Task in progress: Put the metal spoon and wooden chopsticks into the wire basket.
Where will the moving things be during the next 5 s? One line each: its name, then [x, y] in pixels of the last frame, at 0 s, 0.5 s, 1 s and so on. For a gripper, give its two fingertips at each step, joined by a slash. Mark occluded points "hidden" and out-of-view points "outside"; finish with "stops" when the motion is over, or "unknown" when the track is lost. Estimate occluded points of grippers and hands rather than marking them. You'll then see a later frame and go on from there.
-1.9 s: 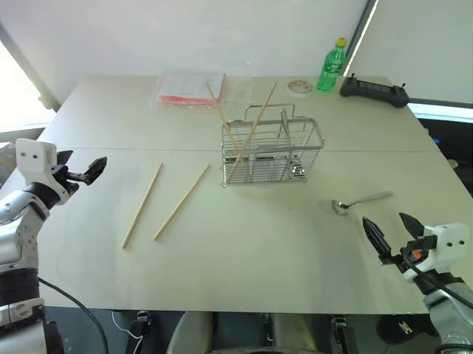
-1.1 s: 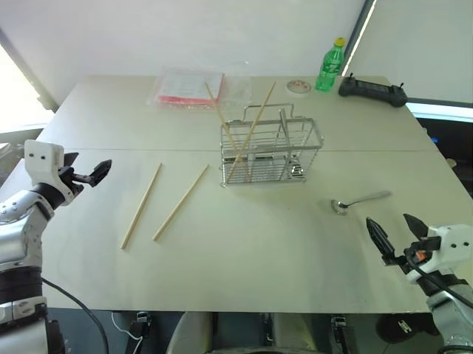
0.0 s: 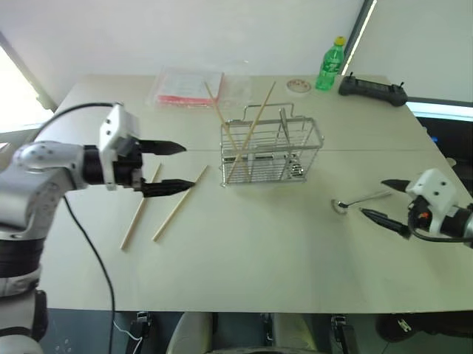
metal spoon: [360, 202] [360, 202] [357, 200] [353, 196] [352, 197] [342, 191] [319, 100] [304, 93] [297, 135] [294, 136] [290, 136]
left gripper: [186, 150]/[195, 184] [210, 164]/[215, 201] [213, 162]/[219, 201] [214, 165]/[220, 204] [214, 157]/[220, 196] [212, 145]/[220, 183] [210, 129]/[220, 165] [209, 121]/[222, 157] [203, 120]/[218, 154] [181, 137]/[200, 159] [158, 153]/[183, 164]
right gripper: [360, 209]/[381, 182] [358, 220]/[367, 192] [349, 210]/[356, 185] [346, 198]/[348, 190] [345, 197]/[346, 193] [336, 192]/[338, 188] [315, 104]/[317, 100] [301, 88]/[308, 84] [294, 105]/[318, 96] [294, 138]/[318, 126] [295, 171]/[319, 156]

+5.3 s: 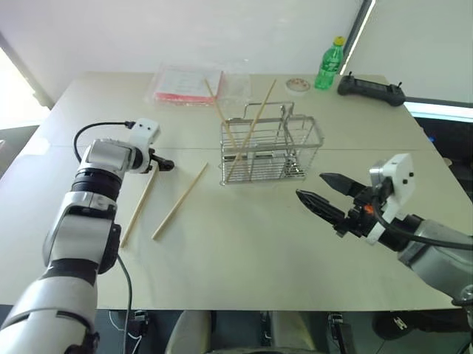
wooden chopstick: [142, 206] [141, 204] [139, 201] [145, 101] [199, 47] [242, 90] [249, 123] stops
wooden chopstick: [181, 202] [181, 202] [181, 202] [181, 202] [181, 202] [181, 202] [181, 202] [181, 202] [181, 202] [178, 201] [169, 197]
left gripper: [145, 162]/[173, 167] [151, 165]/[169, 168] [160, 167]/[166, 170] [136, 56]/[141, 57] [185, 0]/[191, 0] [245, 21]/[257, 24] [208, 18]/[233, 20] [163, 35]/[196, 37] [175, 124]/[204, 130] [182, 160]/[206, 168] [181, 158]/[196, 162]
right gripper: [296, 190]/[319, 174] [299, 187]/[325, 173] [302, 187]/[327, 173] [305, 192]/[329, 180] [306, 196]/[331, 185] [312, 195]/[338, 187] [315, 193]/[342, 185] [313, 192]/[339, 185] [307, 194]/[333, 187] [305, 196]/[331, 189] [304, 200]/[330, 192]

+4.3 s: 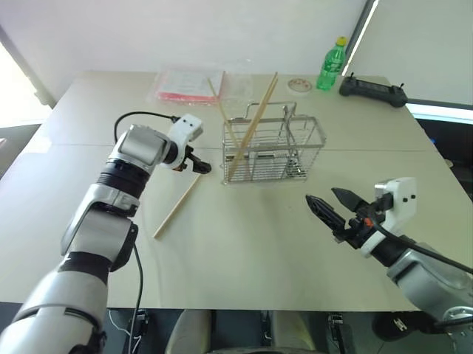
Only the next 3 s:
wooden chopstick: [181, 202] [172, 199] [164, 195] [170, 130] [205, 22] [231, 74] [258, 127]
left gripper: [183, 161]/[210, 170] [182, 159]/[200, 164] [181, 156]/[190, 159] [172, 95]/[178, 96] [191, 0]/[197, 0] [211, 16]/[232, 18] [232, 32]/[268, 35]
right gripper: [305, 195]/[331, 188] [305, 198]/[330, 191] [304, 202]/[329, 194] [302, 204]/[327, 195] [300, 204]/[324, 194] [304, 203]/[329, 194] [307, 201]/[333, 194]

